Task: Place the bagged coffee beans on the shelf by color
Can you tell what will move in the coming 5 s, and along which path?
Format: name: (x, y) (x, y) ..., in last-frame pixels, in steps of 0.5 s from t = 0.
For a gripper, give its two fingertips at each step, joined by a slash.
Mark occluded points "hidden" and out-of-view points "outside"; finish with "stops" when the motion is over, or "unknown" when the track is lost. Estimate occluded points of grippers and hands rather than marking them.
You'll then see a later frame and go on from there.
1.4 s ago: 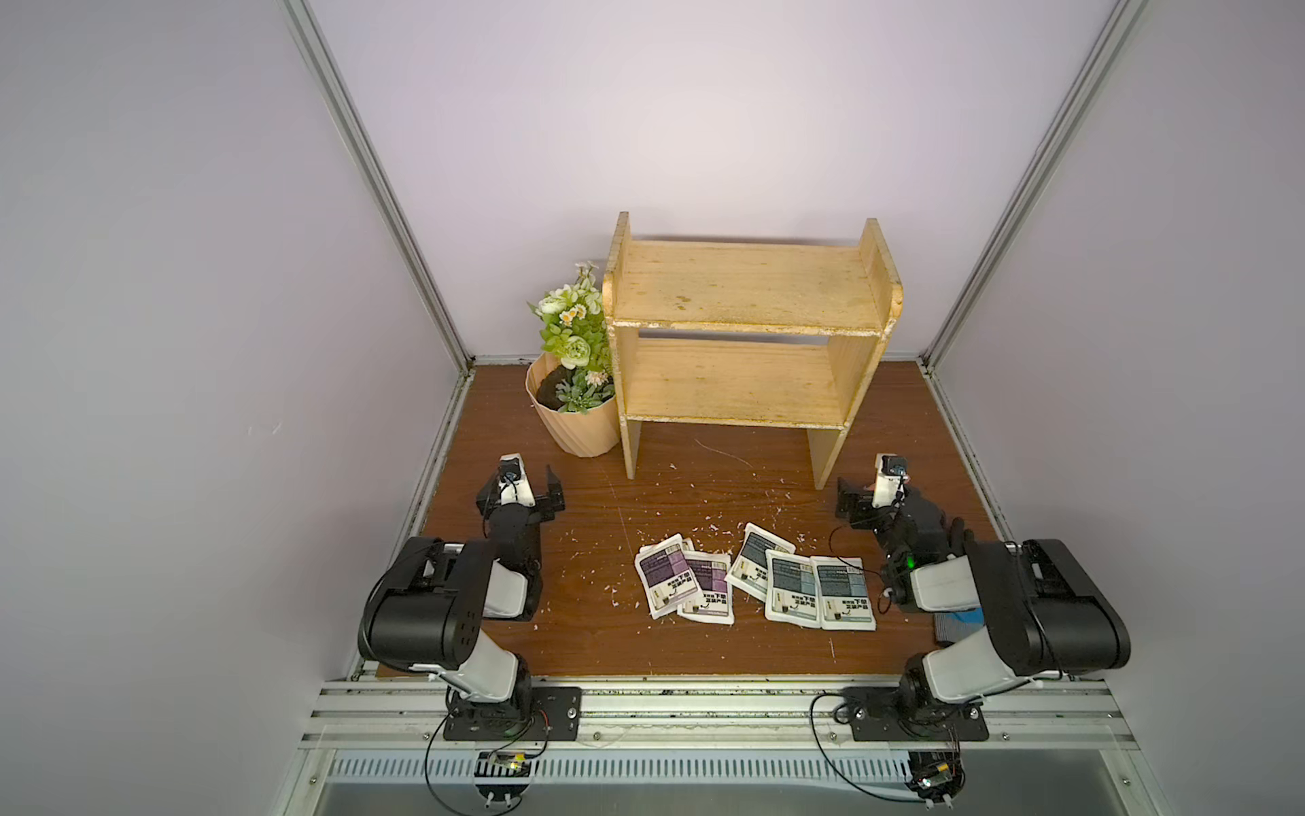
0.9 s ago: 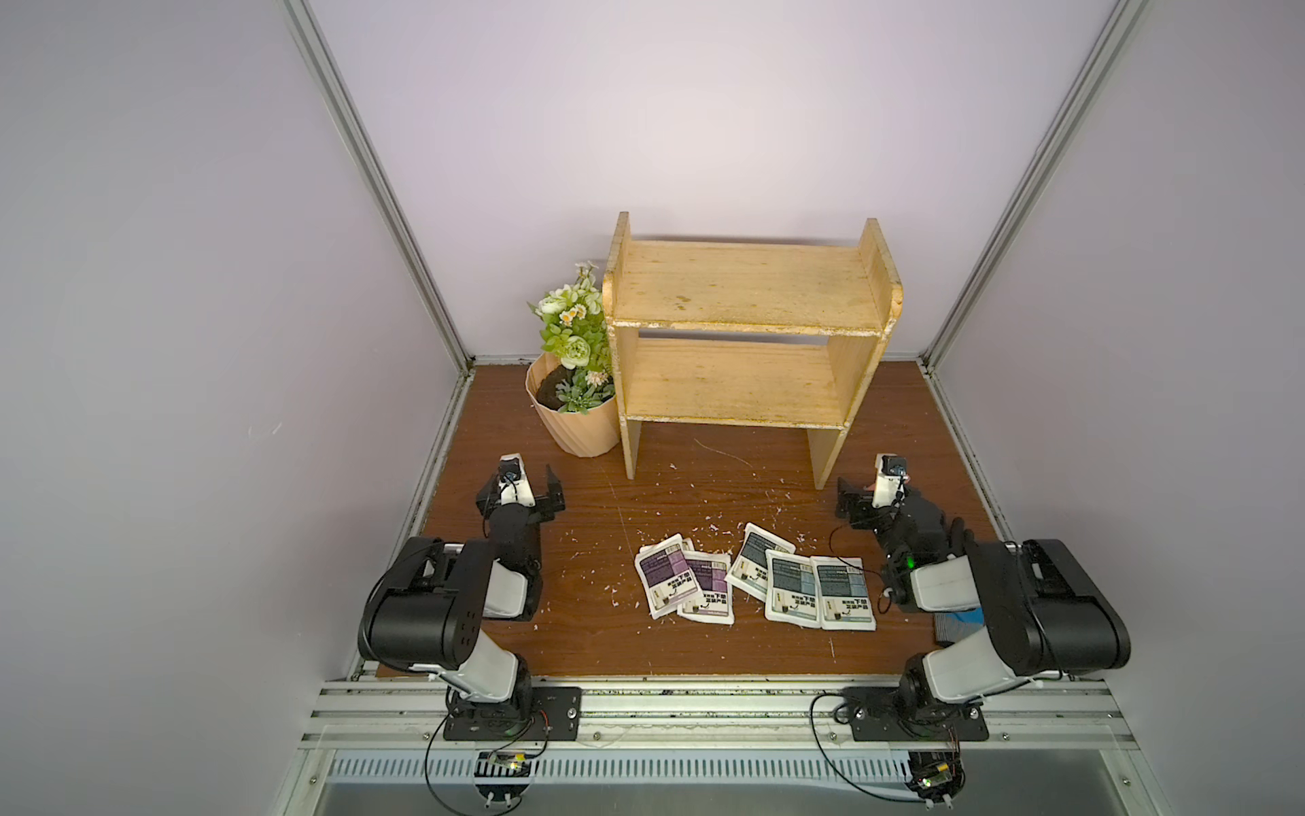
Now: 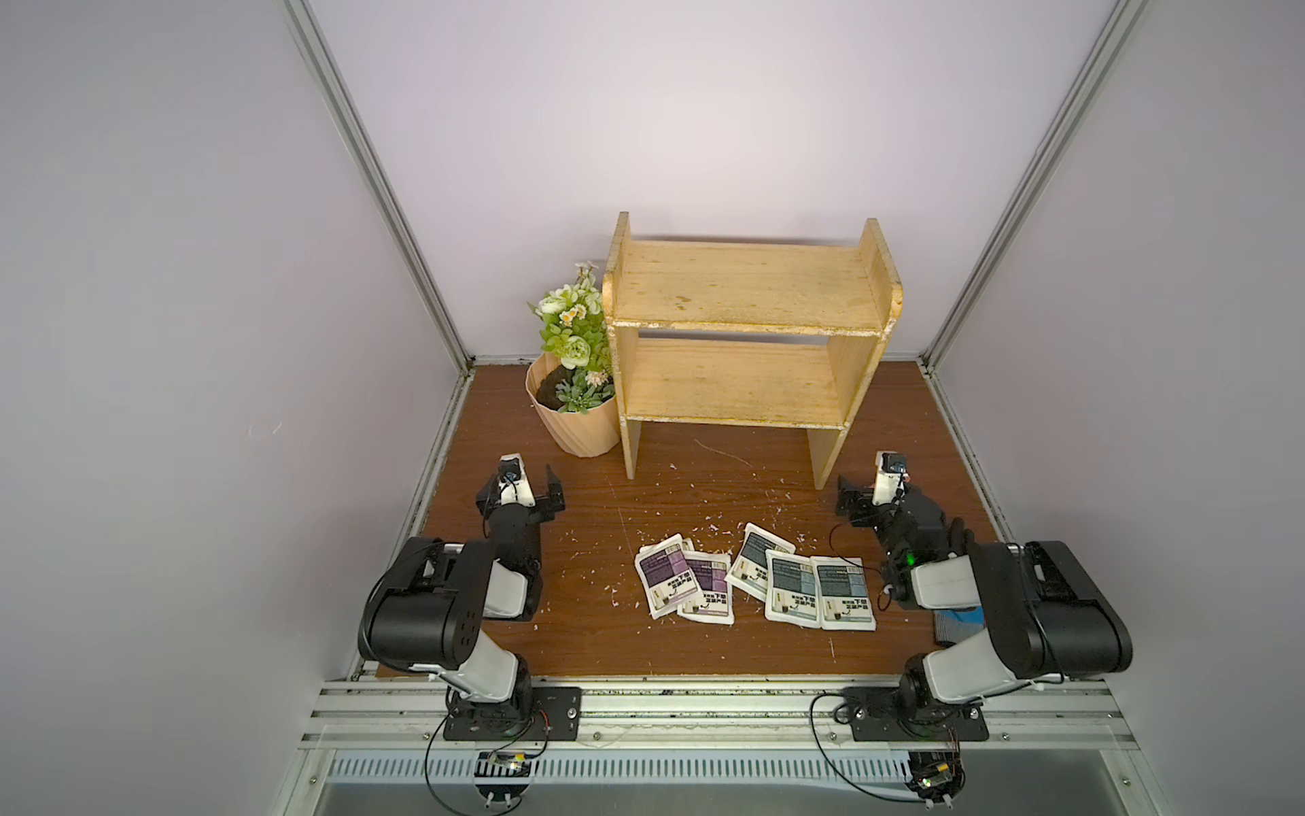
robot's left gripper: (497, 475)/(547, 467) (495, 474)/(546, 466) (541, 448)/(595, 447) (577, 503)/(627, 509) (588, 540)/(635, 540) (617, 582)/(659, 576) (636, 592)/(669, 585) (642, 597)/(670, 591) (643, 606)/(660, 602) (646, 601)/(651, 600) (639, 584)/(650, 581)
robot's right gripper: (838, 477)/(885, 476) (841, 476)/(885, 476) (849, 465)/(884, 470) (750, 524)/(773, 523) (701, 551)/(716, 549) (692, 561)/(704, 559) (688, 565)/(699, 563) (680, 584)/(690, 581) (675, 592)/(677, 591) (672, 592)/(673, 592) (663, 588)/(664, 588)

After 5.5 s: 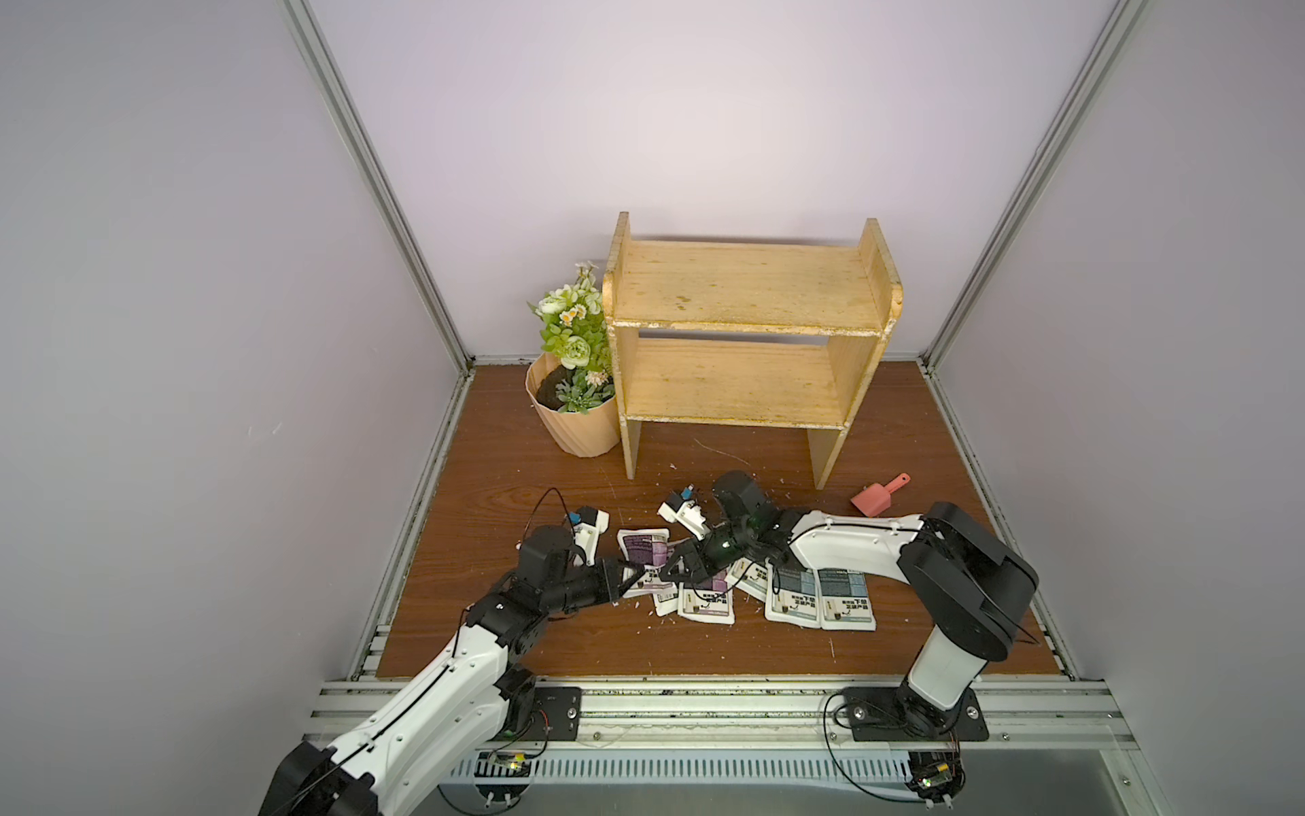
purple coffee bag: (646, 561) (646, 506) (673, 455) (683, 431) (688, 413) (693, 401) (714, 357) (805, 226) (799, 269) (799, 283) (791, 289)
robot's left gripper: (642, 571)/(644, 571) (643, 518)/(644, 518) (667, 469)/(668, 470) (678, 445)/(679, 445) (681, 426)/(682, 427) (682, 417)/(683, 418) (658, 392)/(674, 398) stops
robot's right gripper: (657, 577)/(659, 576) (650, 535)/(657, 524) (666, 486)/(671, 472) (691, 447)/(695, 438) (695, 434)/(698, 426) (702, 425)/(703, 423) (716, 376)/(718, 374) (803, 242)/(806, 243) (798, 275)/(800, 277) (785, 290)/(800, 294) (761, 297)/(800, 295)

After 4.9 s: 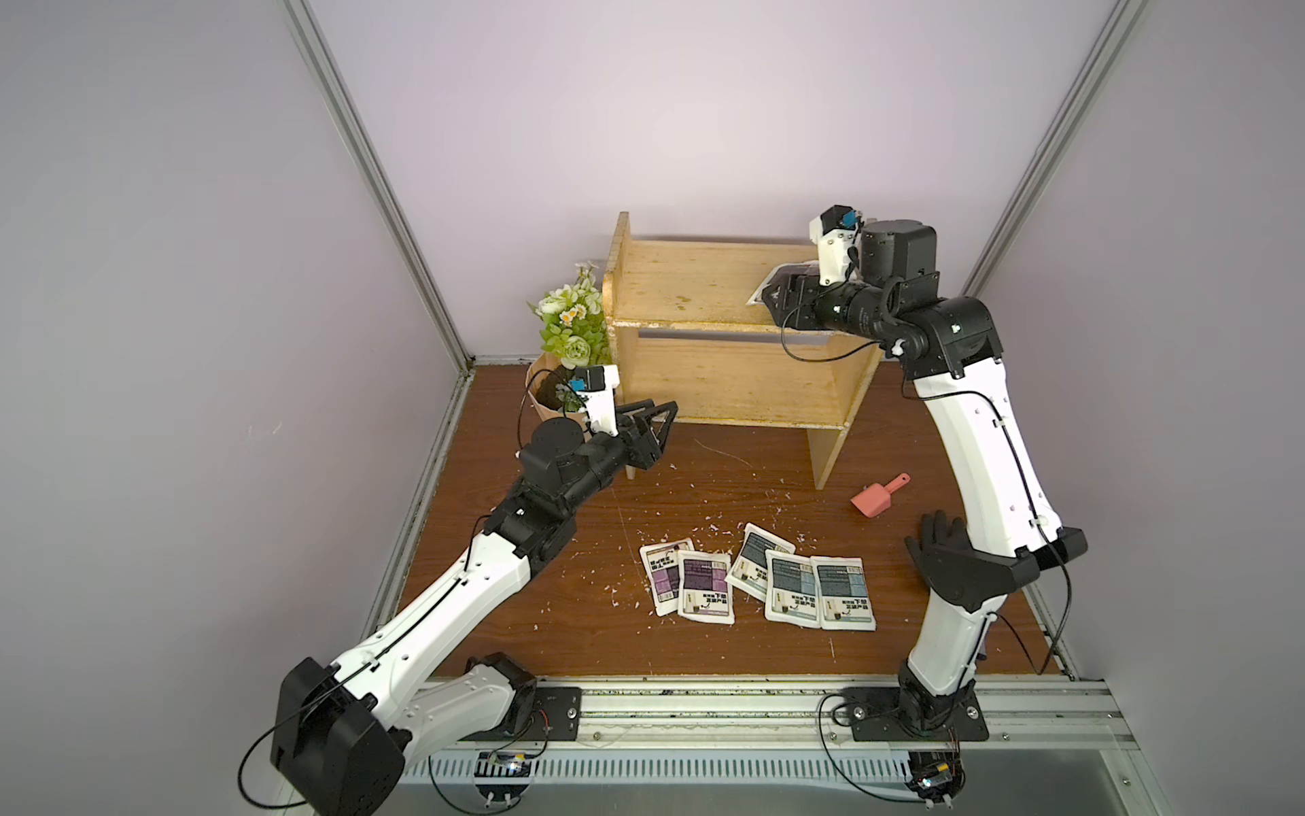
robot's left gripper: (655, 403)/(676, 406) (670, 397)/(690, 400) (680, 392)/(699, 395) (679, 391)/(698, 394) (669, 387)/(688, 389) (676, 386)/(694, 388) (674, 393)/(692, 395) (672, 396)/(690, 398) (665, 392)/(684, 395) (665, 396)/(683, 398) (658, 402)/(677, 404)
robot's right gripper: (764, 293)/(800, 293) (782, 322)/(828, 317) (787, 351)/(828, 345) (730, 296)/(732, 296) (713, 297)/(714, 296) (786, 311)/(789, 310) (838, 310)/(843, 309) (784, 288)/(788, 287) (723, 292)/(726, 291) (767, 292)/(771, 291) (778, 294)/(787, 291)

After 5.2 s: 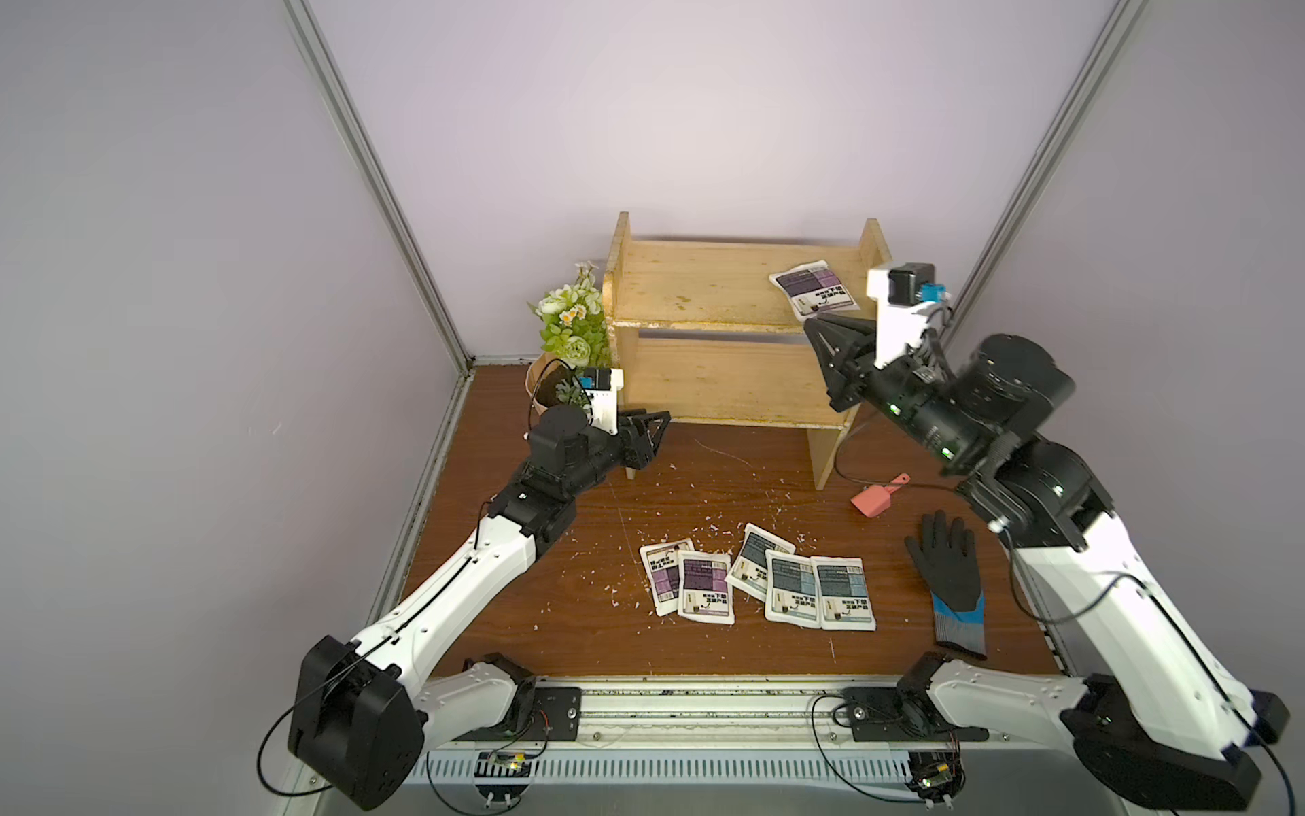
purple coffee bag: (705, 588) (705, 588) (705, 588) (709, 582) (713, 575) (710, 562) (702, 496) (706, 454) (714, 408) (727, 358) (739, 275)
purple coffee bag: (671, 575) (671, 575) (674, 575) (684, 571) (695, 565) stops
robot's left gripper: (648, 413)/(669, 416) (652, 495)/(676, 500) (662, 580)/(685, 585) (669, 586)/(693, 589) (687, 582)/(704, 585) (693, 581)/(694, 581) (684, 516)/(685, 517) (690, 479)/(691, 479) (700, 441)/(701, 442) (696, 396)/(705, 402) (664, 361)/(682, 368)
robot's right gripper: (803, 322)/(813, 317) (742, 538)/(759, 535) (729, 584)/(747, 584) (720, 595)/(737, 594) (709, 593)/(722, 592) (701, 586)/(714, 584) (712, 536)/(726, 529) (726, 459)/(738, 451) (732, 435)/(737, 427) (737, 395)/(738, 393) (742, 259)/(744, 258)

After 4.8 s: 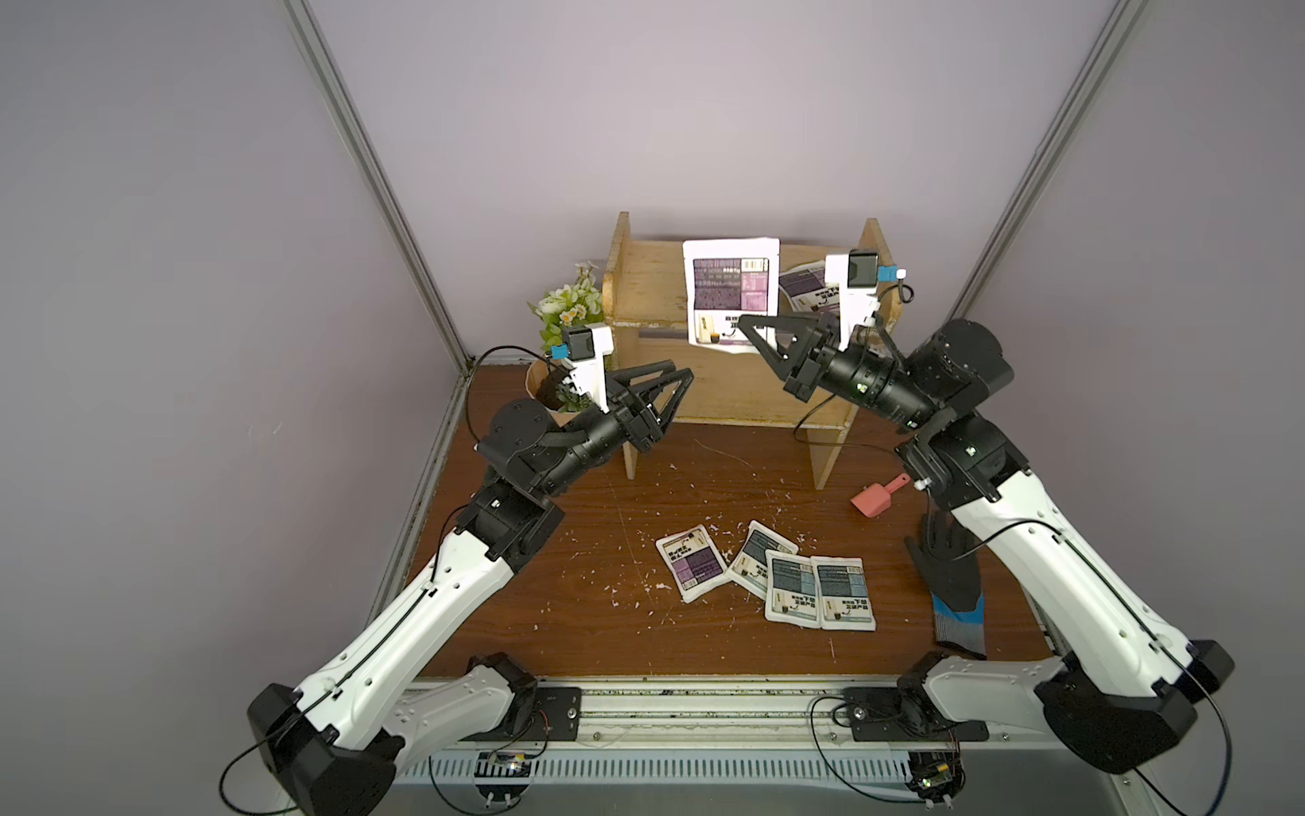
purple coffee bag: (732, 296) (754, 235) (742, 261) (734, 278) (735, 286) (736, 288) hidden (734, 286) stops
robot's left gripper: (673, 364)/(689, 372) (645, 382)/(666, 385) (642, 387)/(663, 389) (649, 396)/(668, 397) (655, 396)/(674, 398) (664, 399)/(683, 401) stops
robot's right gripper: (743, 320)/(744, 318) (760, 226)/(762, 228) (742, 269)/(745, 271) (727, 275)/(745, 282) (738, 295)/(761, 303) (764, 330)/(774, 332) (678, 295)/(679, 295) (659, 302)/(659, 302) (708, 301)/(708, 301) (727, 301)/(727, 301) (742, 285)/(769, 277)

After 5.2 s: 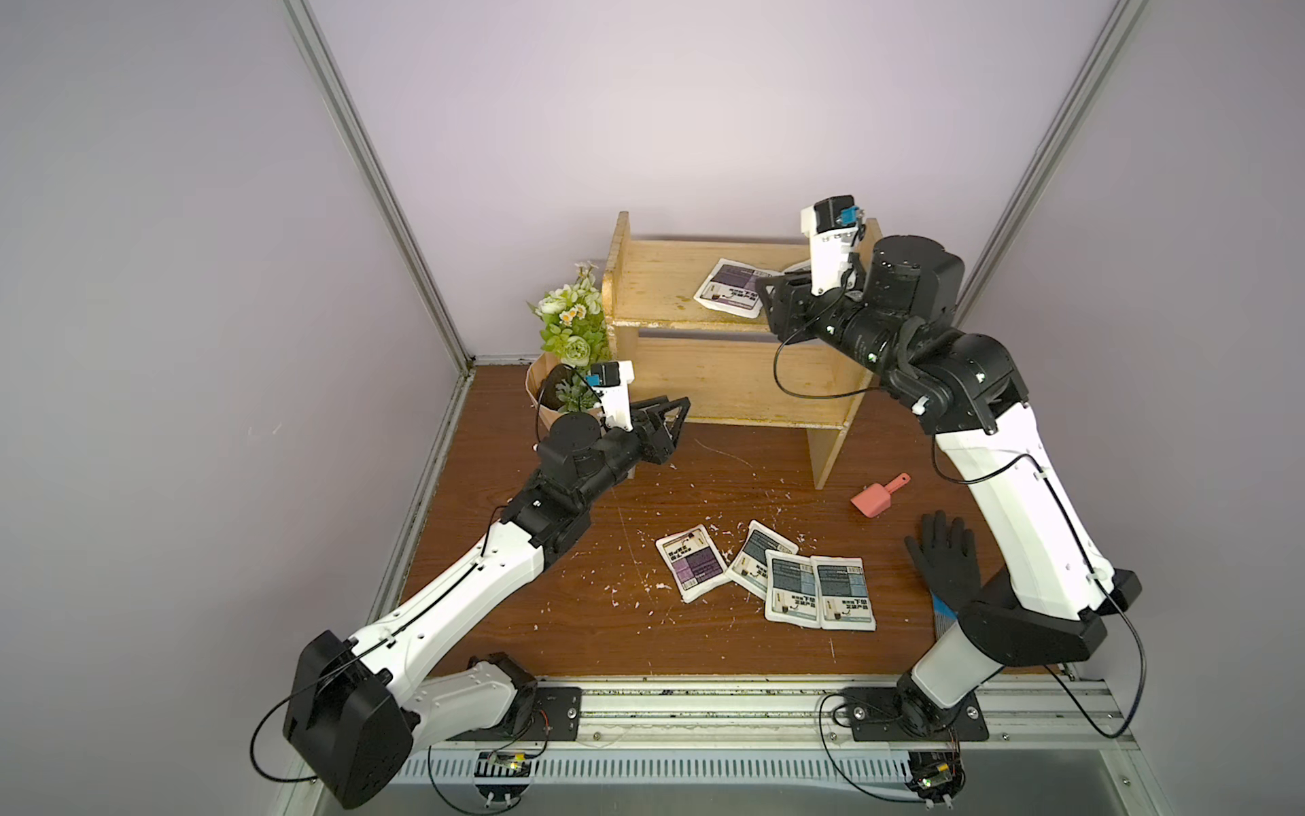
robot's left gripper: (669, 399)/(687, 401) (667, 403)/(685, 406) (664, 409)/(683, 411) (664, 409)/(683, 411) (663, 410)/(683, 412) (660, 445)/(681, 450) (661, 479)/(681, 482) (664, 475)/(683, 478) stops
robot's right gripper: (757, 279)/(783, 273) (726, 306)/(727, 306) (719, 313)/(719, 313) (739, 305)/(739, 305) (763, 299)/(765, 298) (821, 379)/(825, 377) (778, 336)/(779, 336) (783, 279)/(784, 278) (771, 286)/(772, 286) (791, 279)/(791, 279) (797, 273)/(797, 273)

